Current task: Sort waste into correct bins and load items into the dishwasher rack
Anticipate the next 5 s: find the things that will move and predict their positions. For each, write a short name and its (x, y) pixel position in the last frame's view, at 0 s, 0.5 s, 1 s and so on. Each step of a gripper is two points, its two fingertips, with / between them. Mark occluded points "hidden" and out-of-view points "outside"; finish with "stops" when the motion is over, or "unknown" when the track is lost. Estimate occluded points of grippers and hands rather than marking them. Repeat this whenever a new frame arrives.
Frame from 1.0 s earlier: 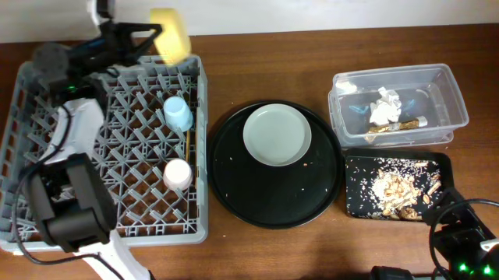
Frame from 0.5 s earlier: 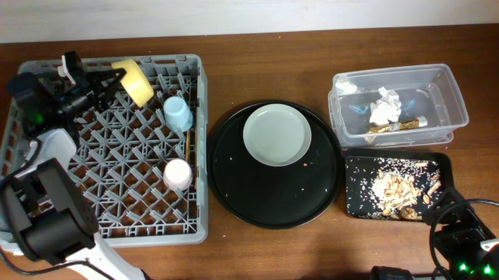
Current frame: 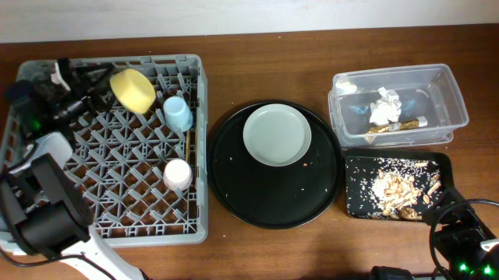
yellow bowl: (133, 90) (132, 110) stops
pale grey plate: (277, 135) (277, 135) (277, 135) (271, 140) (146, 140) (131, 144) (140, 146) (149, 148) stops
robot's left gripper: (123, 84)/(116, 67) (143, 45)/(146, 37) (300, 153)/(317, 162) (304, 150)/(304, 150) (156, 129)/(156, 129) (125, 124)/(125, 124) (124, 131)/(128, 120) (49, 148)/(84, 125) (47, 149)/(82, 126) (47, 149)/(82, 126) (81, 136)/(141, 140)
robot's right gripper: (448, 189)/(481, 227) (448, 189)/(481, 227) (447, 189)/(481, 227) (447, 189)/(481, 227) (447, 189)/(481, 227) (447, 189)/(481, 227) (447, 189)/(481, 227) (448, 189)/(482, 228) (370, 156)/(411, 161) (354, 166)/(393, 169) (354, 166)/(393, 169)

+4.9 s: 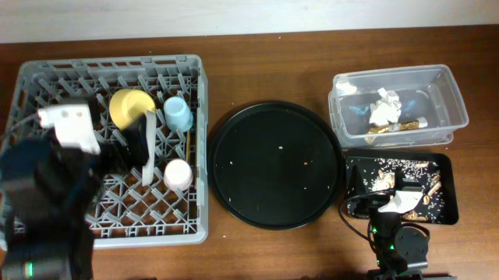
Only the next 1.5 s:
robot's left gripper: (93, 117)/(143, 116) (113, 184)/(163, 188) (116, 181)/(160, 175) (116, 181)/(159, 175)

